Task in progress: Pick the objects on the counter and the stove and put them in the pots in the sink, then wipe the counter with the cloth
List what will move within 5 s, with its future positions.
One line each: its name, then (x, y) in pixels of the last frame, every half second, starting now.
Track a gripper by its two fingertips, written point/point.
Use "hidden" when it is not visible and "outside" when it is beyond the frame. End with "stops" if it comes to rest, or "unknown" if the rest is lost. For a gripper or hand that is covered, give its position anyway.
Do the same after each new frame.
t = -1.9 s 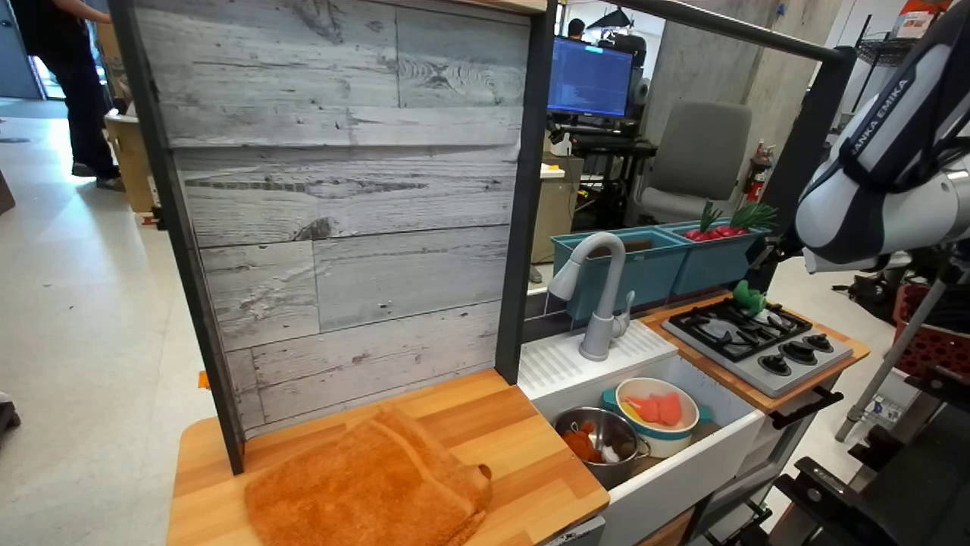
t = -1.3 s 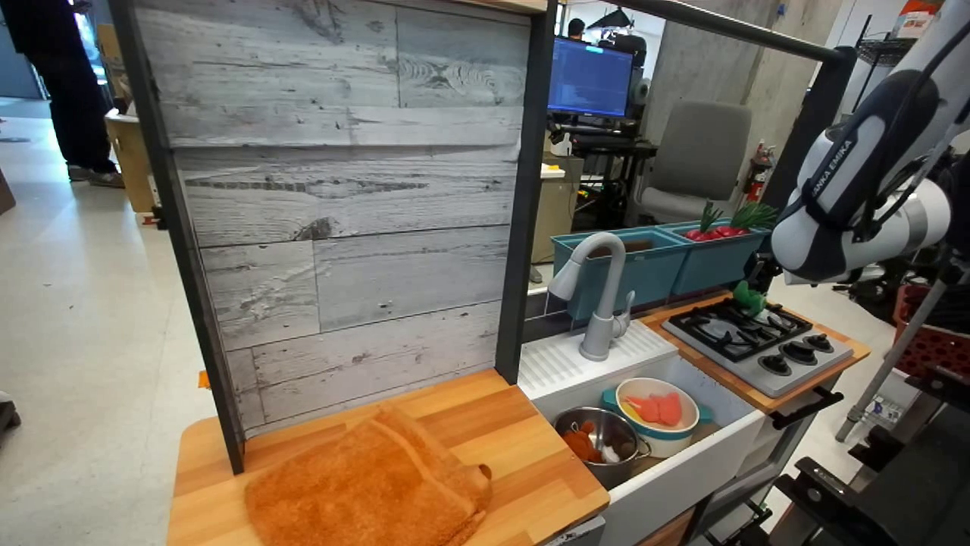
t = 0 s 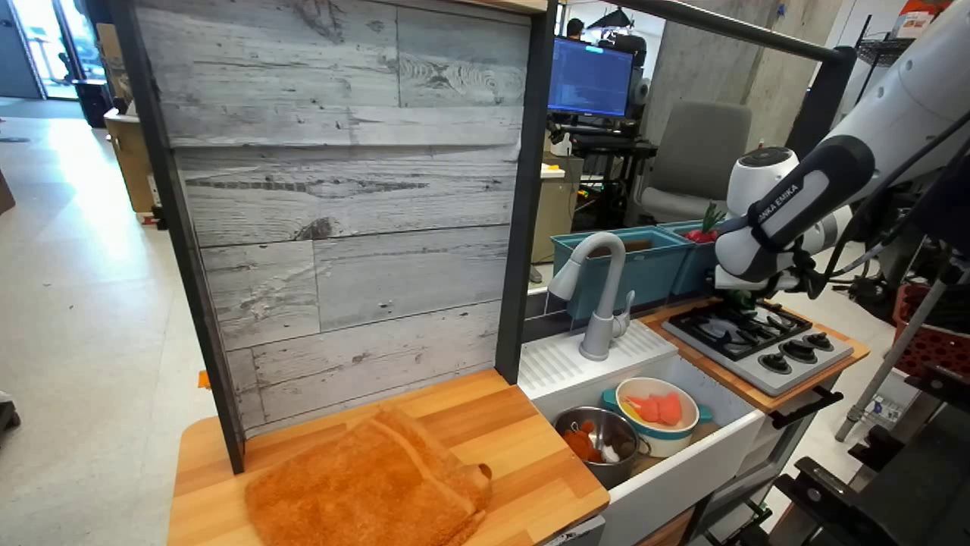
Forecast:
green toy broccoli: (746, 300) (727, 284) (708, 270) (694, 287) (701, 354) (690, 370) (669, 417) (665, 425) stops
gripper: (753, 306)/(730, 305) (743, 295)/(741, 295) (725, 282)/(723, 282) (705, 298)/(703, 298) (731, 379)/(730, 380) (717, 378)/(715, 380) (696, 377)/(682, 394) (699, 376)/(682, 397) (685, 353)/(661, 394) (635, 301)/(606, 337) (633, 308)/(598, 341)

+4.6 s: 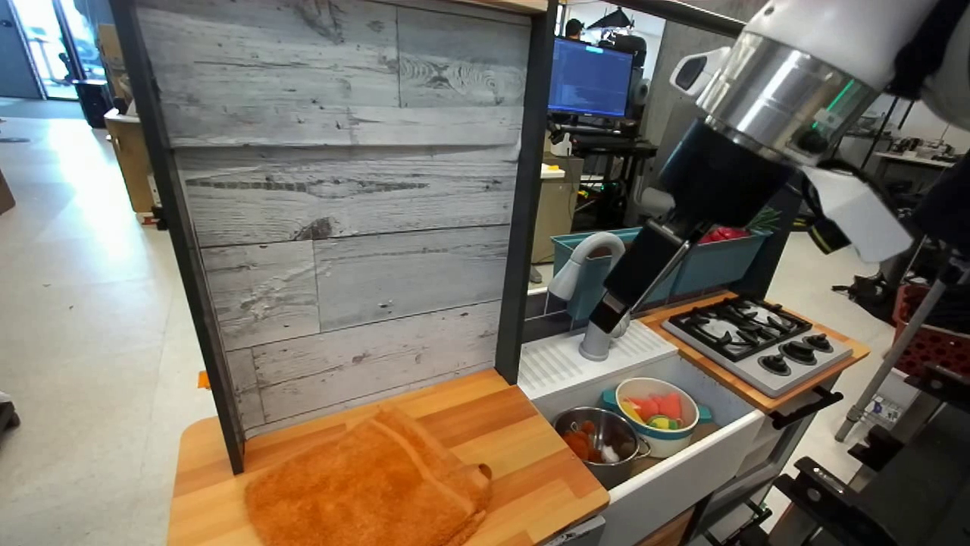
orange cloth: (370, 490) (370, 490) (370, 490) (370, 490) (370, 490) (370, 490) (370, 490) (370, 490) (401, 486) (434, 472) (405, 479)
gripper: (634, 292)/(602, 325) (636, 324)/(599, 355) (658, 344)/(595, 339) (655, 329)/(586, 314) (636, 328)/(557, 318) (489, 384)/(397, 404) (431, 431)/(347, 453) (448, 457)/(367, 489) (445, 484)/(364, 521) (530, 470)/(462, 488) (404, 517)/outside

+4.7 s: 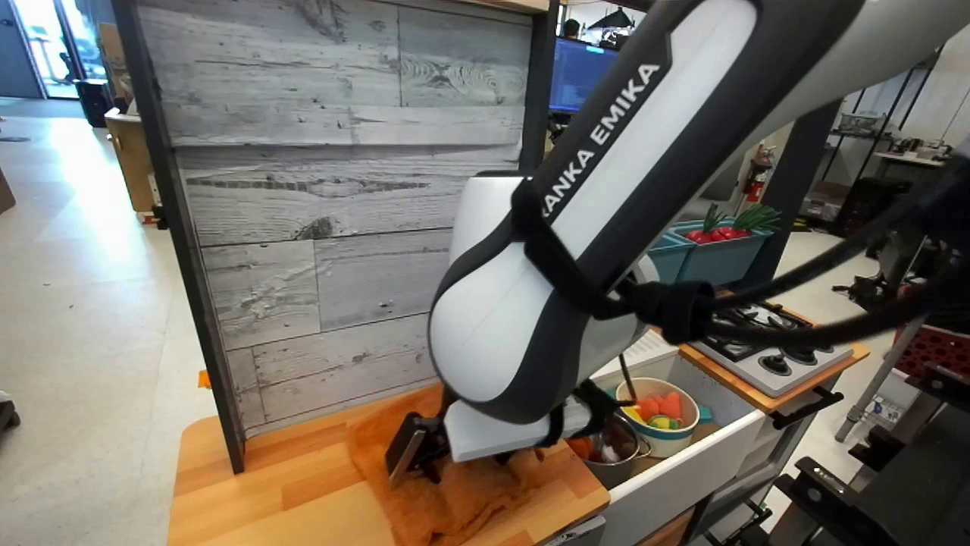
orange cloth: (450, 463) (365, 493) (310, 511) (418, 477) (387, 530) (450, 485) (490, 453) (322, 504) (354, 484) (453, 459) (437, 465)
gripper: (505, 471)/(435, 491) outside (408, 489)/(322, 513) (493, 463)/(421, 471) outside (479, 491)/(402, 520) (545, 450)/(478, 462) (400, 489)/(308, 508) (405, 484)/(318, 495) (525, 460)/(456, 459) (428, 516)/(339, 536)

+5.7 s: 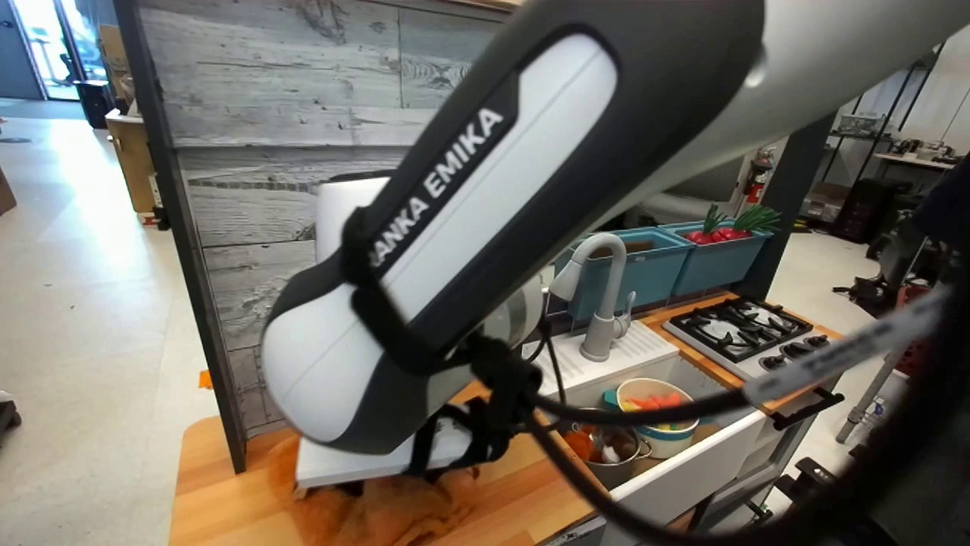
orange cloth: (374, 485) (371, 501) (367, 516) (376, 526) (394, 532) (412, 539) (440, 518) (522, 498) (450, 522) (315, 541) (315, 541)
gripper: (432, 494)/(350, 511) (557, 450)/(489, 455) (475, 495)/(394, 515) (442, 493)/(360, 517) (540, 462)/(469, 477) (502, 506)/(422, 540) (464, 506)/(380, 542) (593, 477)/(521, 500) (548, 492)/(471, 521) outside (462, 445)/(382, 477)

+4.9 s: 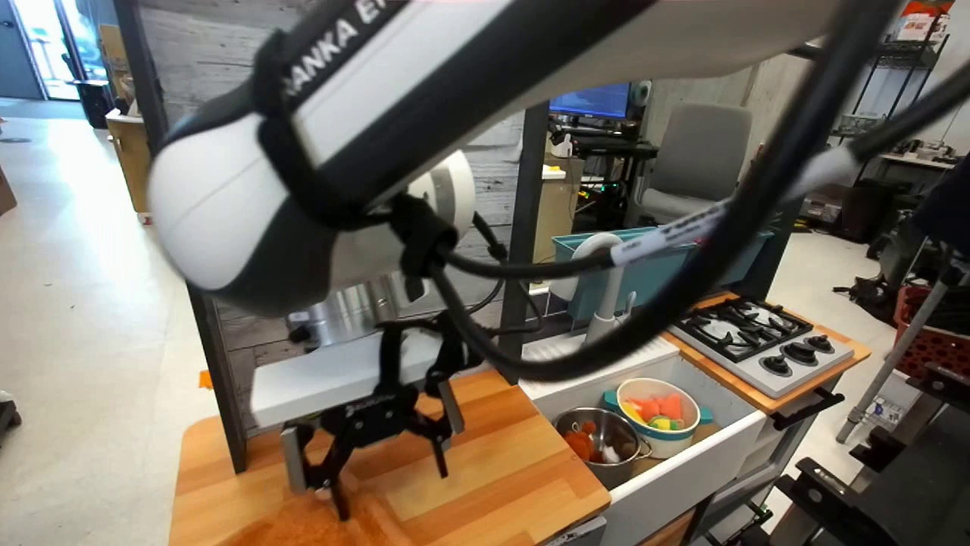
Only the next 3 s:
gripper: (437, 478)/(347, 518) (463, 438)/(382, 474) (418, 368)/(326, 408) (413, 355)/(315, 406) (324, 267)/(191, 293) outside unknown

